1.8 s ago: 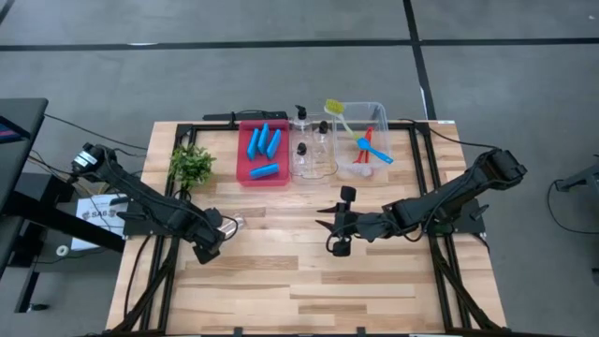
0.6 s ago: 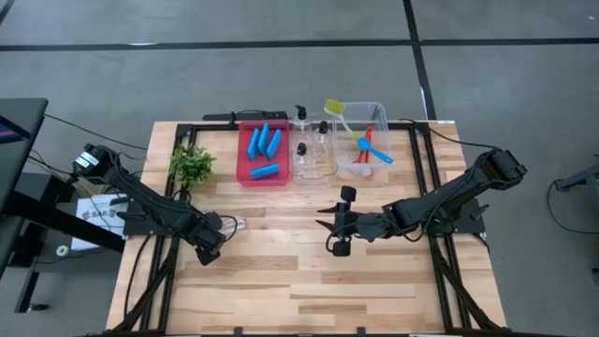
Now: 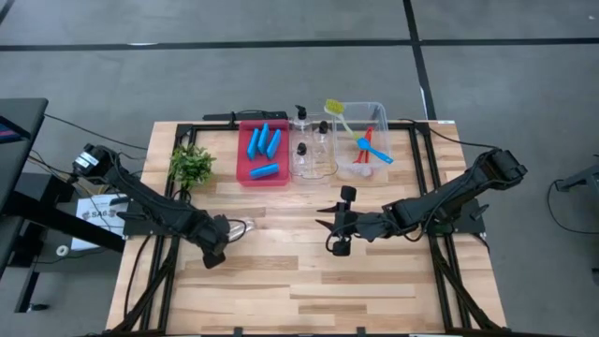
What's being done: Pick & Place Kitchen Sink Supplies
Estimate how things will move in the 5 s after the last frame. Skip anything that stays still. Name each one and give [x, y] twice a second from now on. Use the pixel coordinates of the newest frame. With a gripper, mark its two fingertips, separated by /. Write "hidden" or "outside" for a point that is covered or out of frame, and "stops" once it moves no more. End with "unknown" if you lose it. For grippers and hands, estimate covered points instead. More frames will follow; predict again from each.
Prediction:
clear soap dispenser bottle: [234, 227] [254, 224] [274, 222] [299, 228] [311, 232] stops
left gripper: [219, 231]/[217, 224] [238, 229]/[237, 221] [257, 227]/[257, 219] [281, 231]/[281, 223] [291, 234]/[292, 227] [291, 234]/[292, 227] [291, 235]/[292, 227] [291, 237]/[293, 226] [290, 240]/[292, 222] [287, 240]/[290, 220] [279, 238]/[283, 219]

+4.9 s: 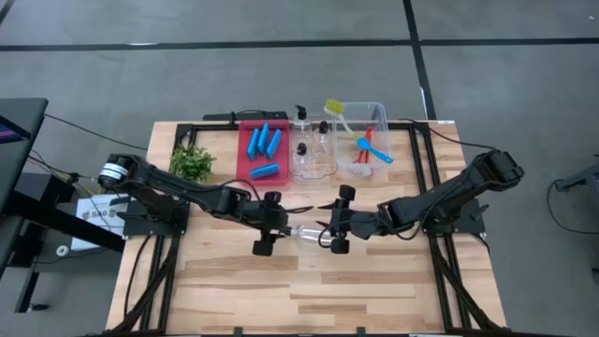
clear soap dispenser bottle: [311, 235] [312, 229] [314, 225] [316, 224] [317, 227] [318, 231] [316, 235] [314, 240] [314, 241] [321, 237] [324, 232]
left gripper: [285, 238]/[288, 218] [259, 238]/[263, 222] [240, 240]/[244, 227] [234, 244]/[239, 231] stops
right gripper: [314, 221]/[316, 208] [302, 227]/[303, 212] [296, 228]/[296, 214] [299, 224]/[299, 214] [300, 222]/[302, 214] [299, 226]/[303, 218] stops

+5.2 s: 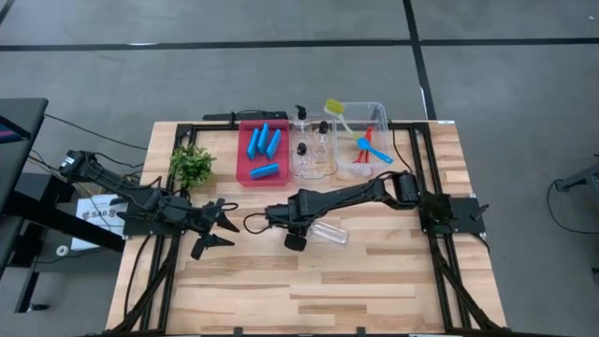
clear soap dispenser bottle: [325, 230] [326, 210] [328, 190] [329, 169] [333, 163] [352, 160] [333, 161] [324, 159] stops
right gripper: [304, 227]/[307, 220] [307, 207]/[311, 201] [310, 187]/[314, 181] [314, 168]/[318, 162] [315, 156]/[320, 152] [323, 138]/[327, 133] [315, 142]/[319, 137] [310, 140]/[314, 136] [309, 140]/[314, 136] [310, 141]/[314, 137] [308, 152]/[316, 140]

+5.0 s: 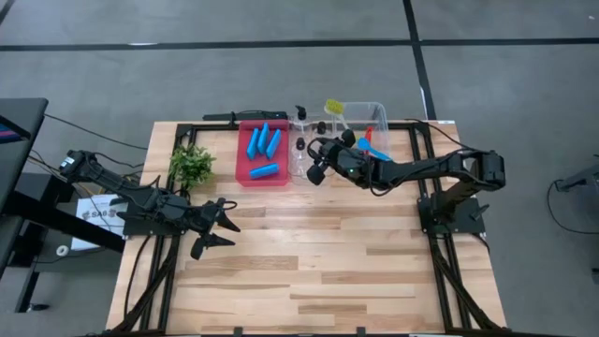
left gripper: [235, 244]/[241, 231] [237, 240]/[241, 227] [234, 229]/[237, 215] [231, 218]/[233, 204] [229, 212]/[230, 198] [231, 213]/[233, 199] [234, 216]/[235, 202] stops
right gripper: [308, 152]/[316, 140] [306, 151]/[315, 139] [331, 167]/[337, 154] [356, 182]/[359, 169] [378, 193]/[378, 180] stops

